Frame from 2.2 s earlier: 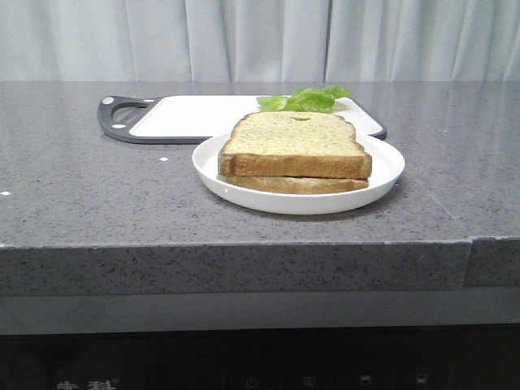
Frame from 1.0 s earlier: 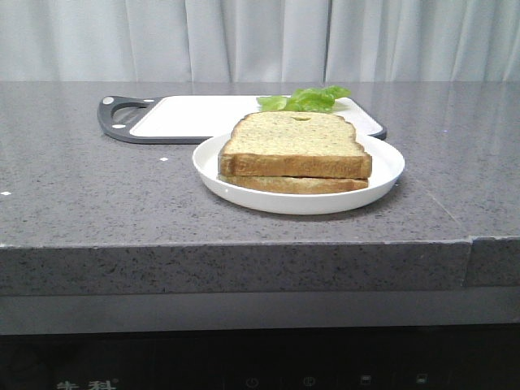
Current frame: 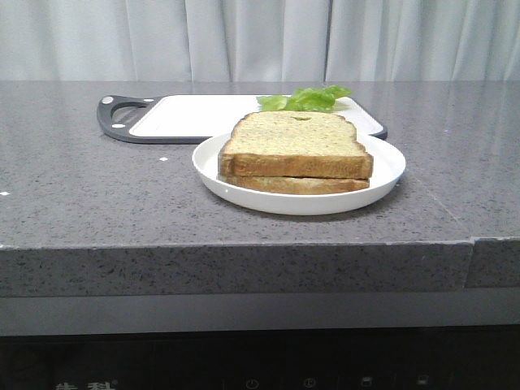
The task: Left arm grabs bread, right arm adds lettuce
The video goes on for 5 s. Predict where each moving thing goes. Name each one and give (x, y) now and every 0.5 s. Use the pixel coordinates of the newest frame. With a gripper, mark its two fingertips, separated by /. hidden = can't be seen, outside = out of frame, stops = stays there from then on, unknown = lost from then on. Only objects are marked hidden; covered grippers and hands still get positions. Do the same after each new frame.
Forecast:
thick bread slice: (296, 145) (296, 145) (296, 145) (296, 145) (293, 143) (280, 120) (249, 82) (138, 20) (73, 6) (82, 3) (84, 2)
left gripper: outside outside (110, 77)/(204, 59) (181, 124)/(270, 115) (225, 138)/(270, 134) (230, 101)/(255, 98) (228, 60)/(245, 57) outside outside outside outside
right gripper: outside outside outside outside outside outside outside outside (414, 48)/(404, 36) (322, 92)/(312, 84) (319, 110)/(311, 101)

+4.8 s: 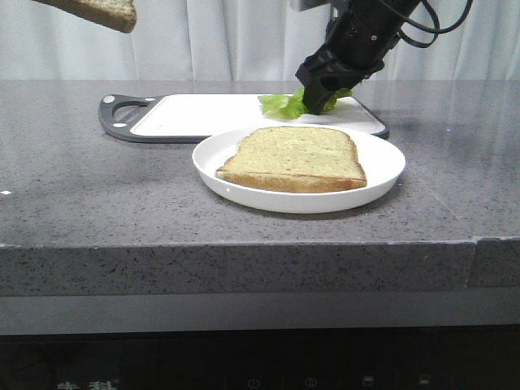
thick bread slice: (84, 2) (84, 2) (84, 2) (84, 2) (84, 2) (84, 2) (83, 3) (134, 10) (294, 20) (331, 81) (309, 104)
green lettuce leaf: (305, 102) (301, 100) (299, 7) (296, 56) (293, 105) (293, 133) (294, 132) (294, 132) (294, 132) (294, 133) (293, 137)
left gripper: outside outside outside outside outside outside outside outside outside (269, 66)/(291, 55) (253, 91)/(274, 81)
right gripper: (314, 113)/(307, 104) (327, 103)/(319, 94) (334, 20)/(326, 11) (335, 71)/(326, 60) (334, 120)/(324, 107) (323, 136)/(312, 121) (318, 89)/(303, 69) outside outside outside outside

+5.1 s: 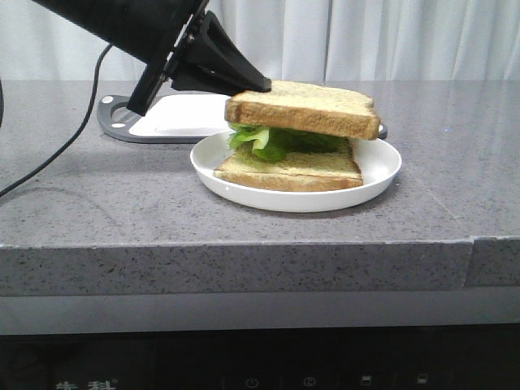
left gripper: (249, 97)/(269, 88) (231, 94)/(260, 70) (185, 55)/(223, 25) (154, 11)/(191, 0) outside outside outside outside outside outside outside

